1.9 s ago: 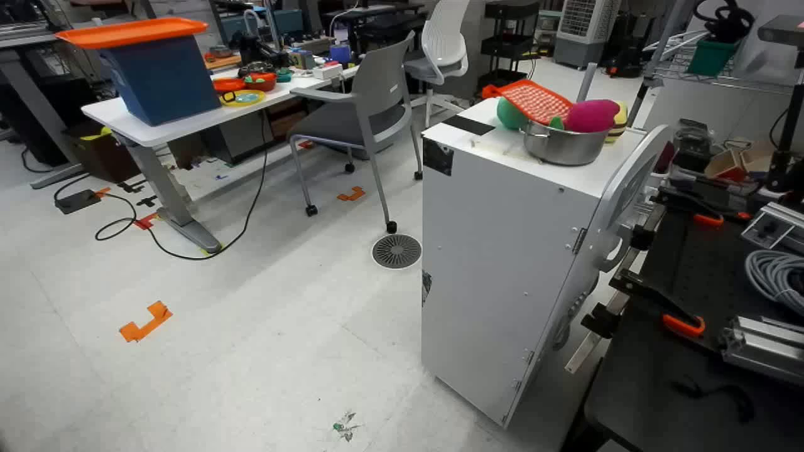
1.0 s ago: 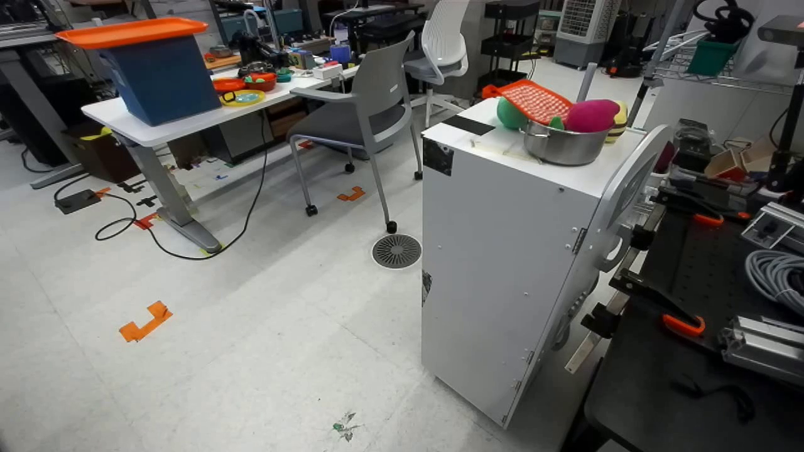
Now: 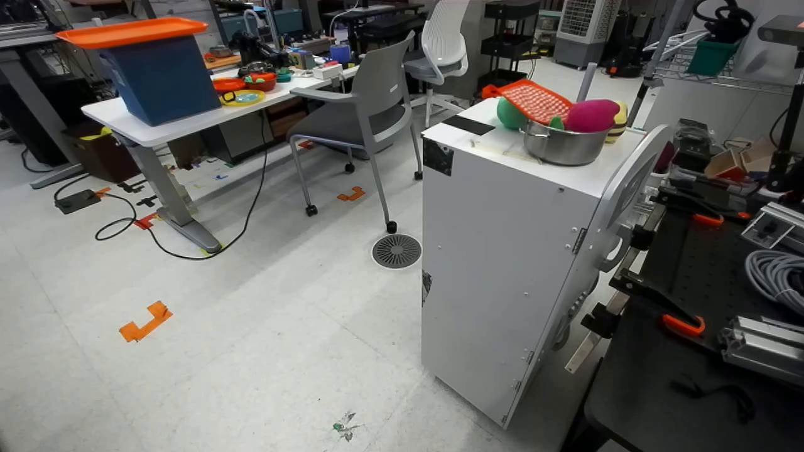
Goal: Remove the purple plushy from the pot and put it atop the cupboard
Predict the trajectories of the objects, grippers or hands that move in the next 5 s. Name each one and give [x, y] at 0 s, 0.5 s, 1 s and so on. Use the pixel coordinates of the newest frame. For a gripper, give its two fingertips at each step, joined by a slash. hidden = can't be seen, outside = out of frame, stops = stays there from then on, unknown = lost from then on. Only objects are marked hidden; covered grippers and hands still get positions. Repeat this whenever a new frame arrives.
black robot gripper: outside outside outside outside outside outside [623, 69]/[629, 57] [621, 77]/[628, 64] [620, 86]/[627, 71] [615, 92]/[623, 77] [590, 98]/[602, 82]

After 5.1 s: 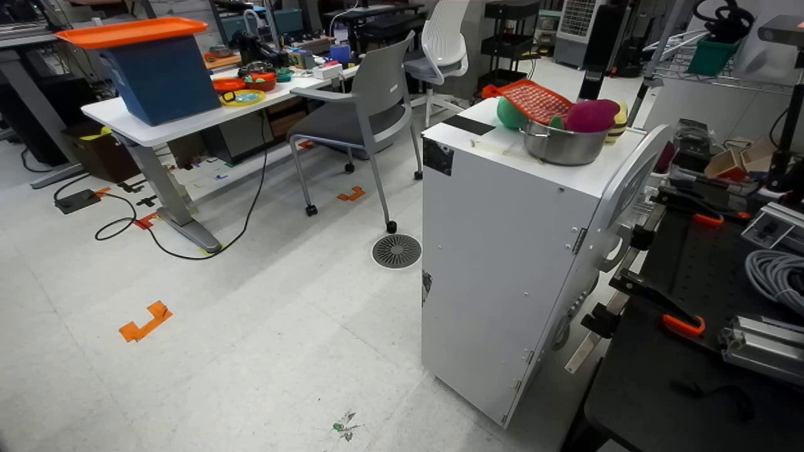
purple plushy with green leaves: [584, 121] [584, 121] [584, 121] [584, 120] [584, 114] [580, 96] [589, 67] [599, 39] [598, 42] [585, 85] [580, 106]
black robot gripper: [587, 99]/[599, 83] [586, 109]/[598, 93] [588, 115]/[598, 100] [591, 116]/[595, 107] [592, 106]/[595, 101] [592, 81]/[596, 76] [603, 53]/[607, 48] [613, 24]/[617, 20] [618, 11]/[622, 8] outside outside

